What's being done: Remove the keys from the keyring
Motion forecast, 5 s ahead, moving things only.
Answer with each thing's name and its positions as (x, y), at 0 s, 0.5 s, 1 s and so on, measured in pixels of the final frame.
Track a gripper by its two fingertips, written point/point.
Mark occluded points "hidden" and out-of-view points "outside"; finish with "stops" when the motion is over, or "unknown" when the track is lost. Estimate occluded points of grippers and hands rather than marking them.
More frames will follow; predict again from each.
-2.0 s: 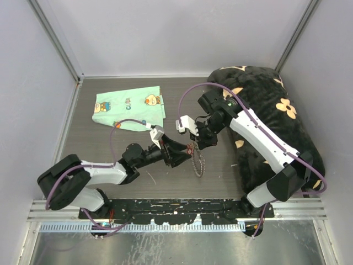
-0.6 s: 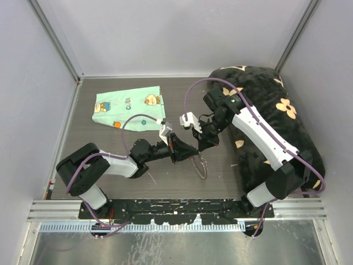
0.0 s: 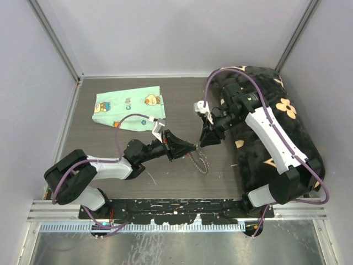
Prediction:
large keyring with keys and red tag: (199, 160) (197, 156) (199, 150) (201, 149) (201, 150) (202, 149) (202, 147) (201, 151) (201, 153) (201, 154) (202, 155)
robot's left gripper: (196, 146)/(196, 147) (192, 140)/(192, 140) (195, 133)/(195, 134) (198, 134)/(198, 134) (199, 134)/(199, 134) (198, 133)/(199, 133) (185, 133)/(188, 142) (185, 144)/(186, 150) (193, 144)/(193, 147) (196, 146)/(197, 148) (198, 147)/(199, 149)
robot's right gripper: (201, 146)/(200, 141) (203, 140)/(201, 131) (202, 134)/(201, 129) (200, 132)/(199, 129) (200, 132)/(199, 130) (199, 132)/(199, 132) (202, 126)/(202, 126) (202, 139)/(202, 139) (201, 141)/(201, 141) stops

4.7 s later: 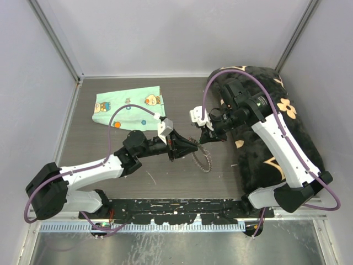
large keyring with keys and red tag: (201, 155) (202, 156) (205, 158) (202, 156) (203, 157) (203, 156) (201, 158) (197, 161) (193, 164) (190, 165) (187, 164)
robot's left gripper: (197, 146)/(198, 148) (199, 147)/(199, 149) (199, 147)/(199, 149) (196, 144)/(198, 149) (195, 140)/(196, 144) (197, 144)/(198, 146) (199, 145)/(199, 145) (197, 146)/(197, 147) (189, 148)/(190, 149) stops
robot's right gripper: (200, 142)/(200, 142) (200, 143)/(200, 143) (200, 143)/(200, 143) (200, 142)/(200, 142) (199, 142)/(199, 142) (199, 143)/(199, 143) (199, 143)/(199, 143) (202, 147)/(200, 138) (202, 156)/(197, 140) (196, 156)/(190, 142) (193, 152)/(191, 148)

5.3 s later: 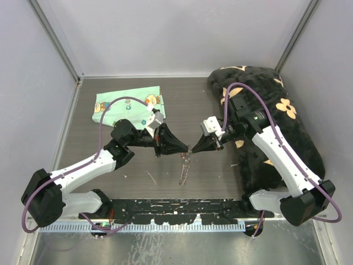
large keyring with keys and red tag: (185, 164) (184, 163) (185, 163) (188, 161) (194, 155) (197, 151) (200, 151) (199, 152) (197, 154) (195, 156) (194, 156)
robot's left gripper: (188, 148)/(188, 149) (186, 146)/(186, 147) (186, 144)/(186, 145) (187, 143)/(187, 143) (177, 134)/(180, 144) (170, 136)/(172, 138) (169, 136)/(173, 141) (179, 134)/(180, 136) (188, 136)/(190, 138) (192, 137)/(194, 139) (194, 135)/(195, 136)
robot's right gripper: (192, 151)/(192, 151) (193, 153)/(192, 148) (190, 152)/(188, 146) (187, 147)/(187, 147) (192, 144)/(192, 144) (200, 140)/(200, 140) (202, 140)/(202, 140) (200, 140)/(200, 140) (197, 140)/(197, 140) (194, 141)/(194, 141) (193, 139)/(193, 139)

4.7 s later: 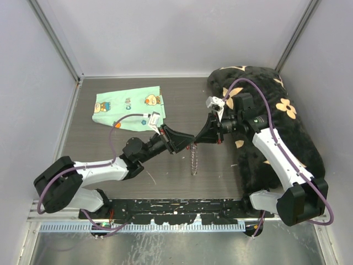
large keyring with keys and red tag: (194, 157) (194, 156) (194, 154) (195, 153) (195, 153) (195, 153) (191, 152) (186, 150) (189, 155) (190, 155) (186, 155)
robot's left gripper: (194, 136)/(195, 138) (193, 134)/(194, 135) (190, 132)/(192, 134) (196, 131)/(197, 133) (196, 131)/(196, 131) (196, 131)/(196, 131) (190, 128)/(190, 128) (192, 129)/(192, 129) (195, 132)/(195, 133) stops
robot's right gripper: (193, 141)/(193, 141) (193, 139)/(193, 139) (194, 137)/(194, 137) (194, 137)/(194, 137) (194, 137)/(194, 137) (194, 139)/(193, 137) (199, 139)/(198, 125) (195, 148)/(192, 133) (195, 147)/(191, 134) (193, 143)/(191, 137) (193, 140)/(193, 140)

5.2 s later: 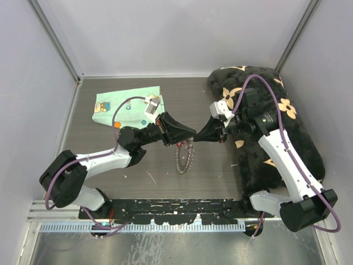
large keyring with keys and red tag: (184, 155) (183, 155) (193, 151) (186, 151) (181, 148) (183, 146) (184, 147) (186, 145) (184, 151) (183, 157) (184, 152)
robot's left gripper: (196, 131)/(195, 131) (196, 130)/(196, 130) (194, 128)/(194, 129) (191, 126)/(191, 127) (186, 120)/(186, 121) (186, 119)/(186, 119) (188, 119)/(188, 119) (181, 119)/(183, 125) (174, 126)/(177, 134) (189, 130)/(190, 137) (183, 126)/(184, 130)
robot's right gripper: (193, 139)/(193, 139) (191, 138)/(191, 138) (195, 138)/(193, 131) (194, 134)/(192, 128) (190, 127)/(189, 122) (187, 128)/(186, 125) (185, 127)/(185, 127) (188, 128)/(188, 128) (184, 139)/(184, 139) (184, 140)/(184, 140) (184, 136)/(184, 136)

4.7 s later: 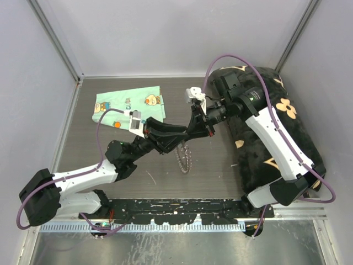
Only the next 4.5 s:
large keyring with keys and red tag: (184, 155) (184, 150) (187, 150) (189, 152) (187, 151) (188, 152) (187, 151) (185, 150) (183, 147) (185, 145)
robot's left gripper: (186, 128)/(188, 133) (183, 128)/(183, 132) (183, 129)/(183, 132) (183, 129)/(184, 132) (184, 129)/(185, 131) (185, 129)/(185, 129) (184, 128)/(184, 128) (184, 127)/(184, 127) (185, 126)/(185, 127) (175, 127)/(177, 133)

